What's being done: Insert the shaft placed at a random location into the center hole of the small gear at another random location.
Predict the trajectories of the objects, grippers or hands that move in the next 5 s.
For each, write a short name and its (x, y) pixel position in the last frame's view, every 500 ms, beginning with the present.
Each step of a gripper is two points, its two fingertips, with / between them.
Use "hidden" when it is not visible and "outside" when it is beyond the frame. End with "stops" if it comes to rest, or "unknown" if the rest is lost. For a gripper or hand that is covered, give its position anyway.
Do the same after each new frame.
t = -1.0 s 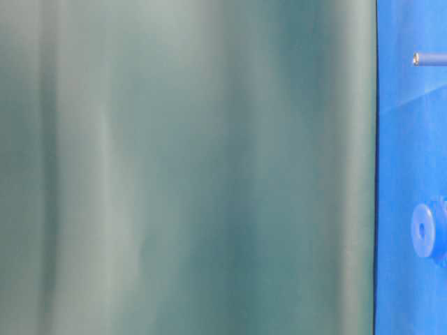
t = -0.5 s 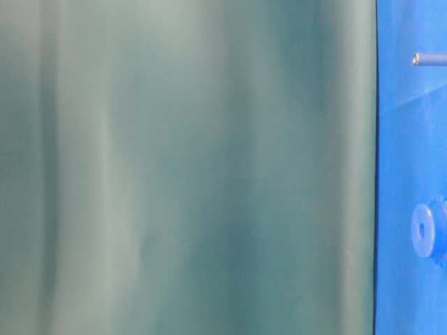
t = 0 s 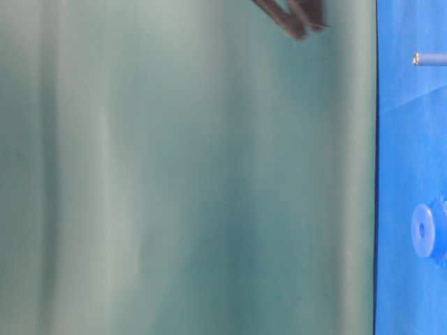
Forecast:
metal shaft: (441, 59) (441, 59) (441, 59) (431, 60) (404, 60) (387, 63) (378, 115) (374, 196) (372, 227) (399, 230) (415, 230)
black robot gripper: (321, 29)/(300, 37) (423, 61)/(395, 57) (442, 70)/(413, 67) (421, 70)/(412, 70) (394, 71)/(386, 71) (376, 74)/(370, 75) (368, 126)/(363, 126) (364, 208)/(359, 207) (362, 239)/(357, 239) (389, 243)/(384, 242) (405, 243)/(400, 241)

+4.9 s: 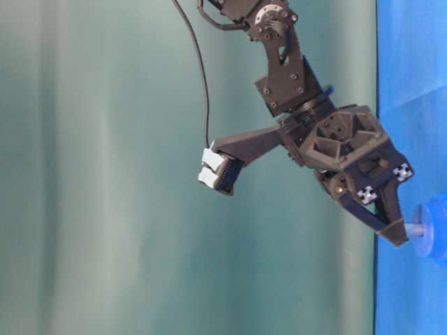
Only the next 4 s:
metal shaft: (412, 230) (425, 230) (428, 230) (438, 230) stops
black robot gripper: (402, 243)/(397, 241) (415, 242)/(410, 240) (418, 241)/(413, 240) (425, 246)/(409, 236) (394, 252)/(376, 234) (352, 246)/(339, 230) (318, 217)/(308, 206) (299, 143)/(290, 140) (297, 110)/(285, 110)

